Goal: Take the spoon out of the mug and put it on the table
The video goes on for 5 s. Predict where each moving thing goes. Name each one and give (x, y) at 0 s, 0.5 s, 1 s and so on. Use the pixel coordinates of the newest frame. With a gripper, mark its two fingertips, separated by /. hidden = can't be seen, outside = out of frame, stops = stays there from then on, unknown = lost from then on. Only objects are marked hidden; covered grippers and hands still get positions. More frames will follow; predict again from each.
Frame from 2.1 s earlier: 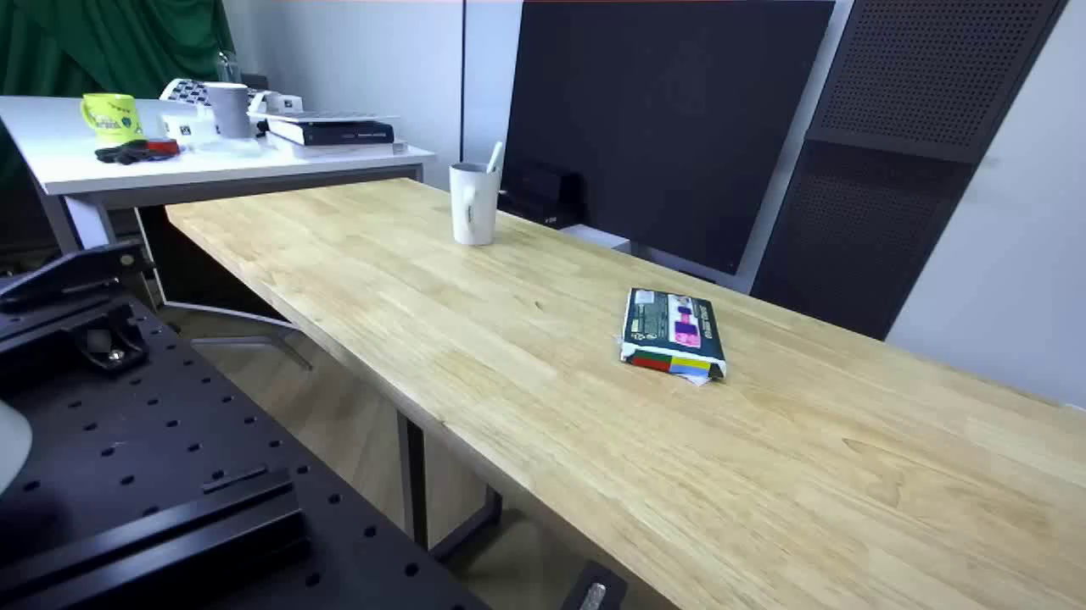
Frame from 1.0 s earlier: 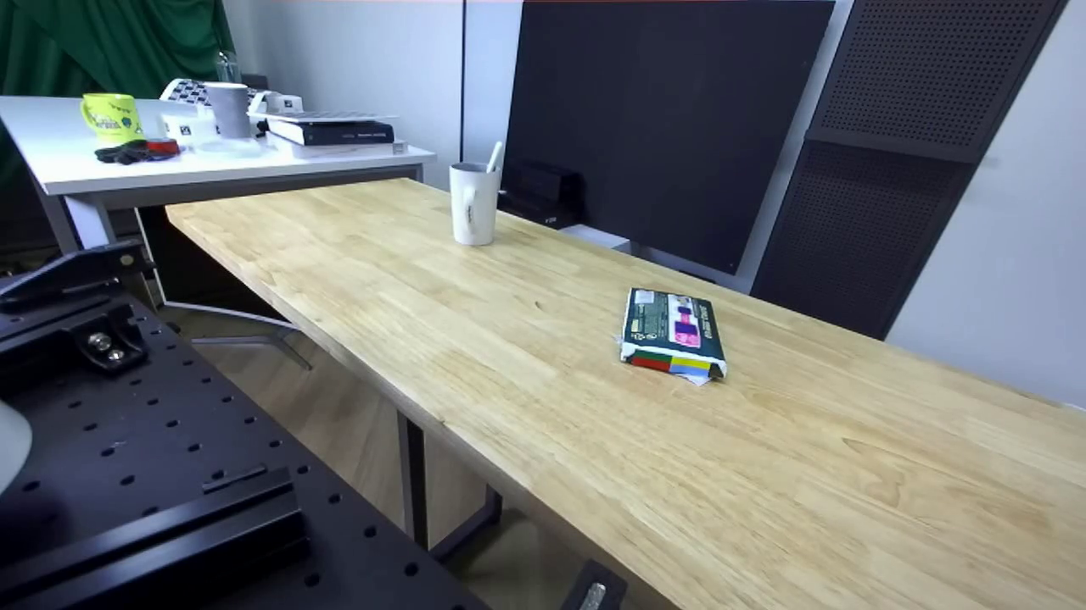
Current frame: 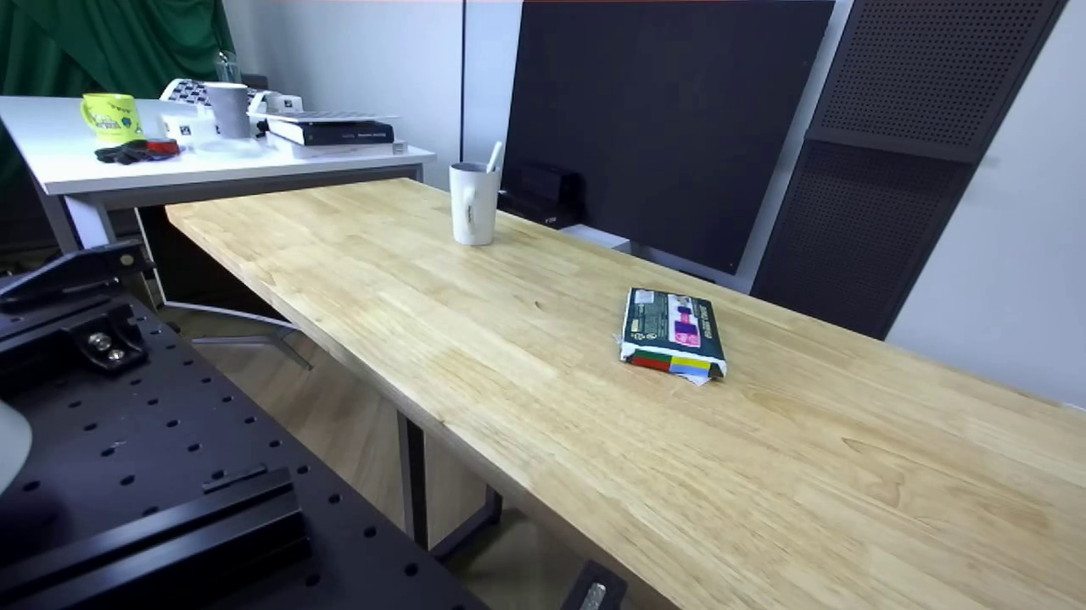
black two-finger gripper: outside outside outside outside outside (541, 0)/(599, 22) (551, 32)/(615, 57) (535, 62)/(596, 89) (510, 90)/(566, 116) (491, 108)/(544, 134) (483, 119)/(534, 146)

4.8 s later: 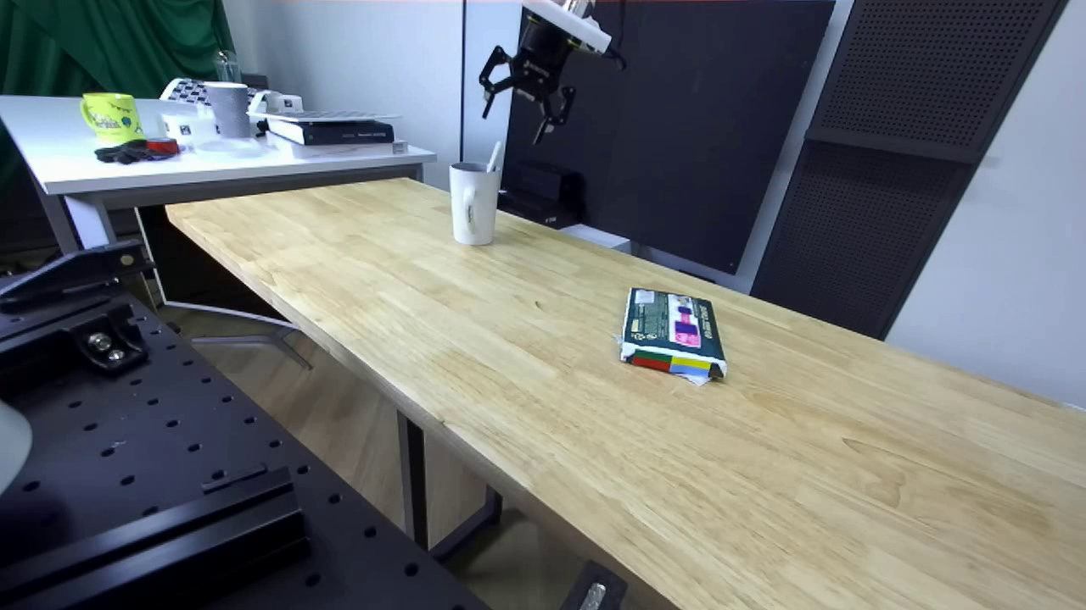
black two-finger gripper: (484, 117)/(535, 144) (482, 122)/(533, 148) (480, 127)/(531, 153) (478, 132)/(529, 157) (477, 137)/(528, 161) (476, 142)/(527, 165) (476, 147)/(525, 167) (479, 151)/(519, 166) (482, 155)/(513, 165) (486, 158)/(505, 163) (488, 155)/(500, 158)

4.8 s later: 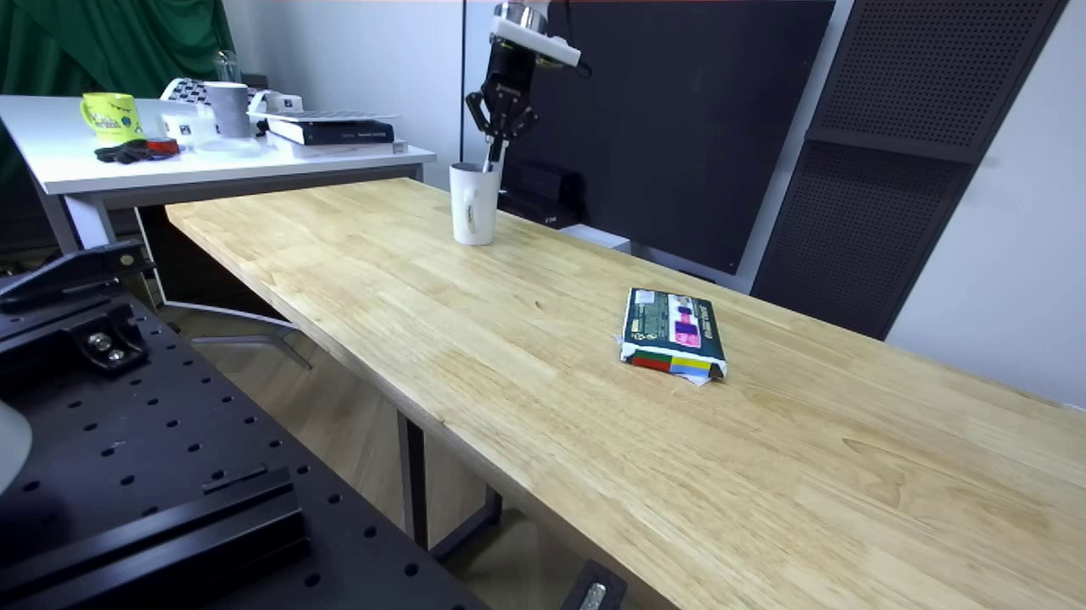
spoon with white handle: (480, 190) (479, 190) (479, 190) (480, 189) (481, 185) (481, 141) (491, 96) (514, 98) (520, 166) (513, 212) (511, 232)
black two-finger gripper: (490, 159)/(497, 161) (485, 150)/(504, 154) (479, 144)/(510, 151) (480, 147)/(506, 152) (485, 147)/(495, 148) (480, 103)/(491, 105) (488, 54)/(498, 56) (510, 51)/(520, 53) (519, 125)/(531, 127) (518, 172)/(529, 175) (516, 163)/(539, 169)

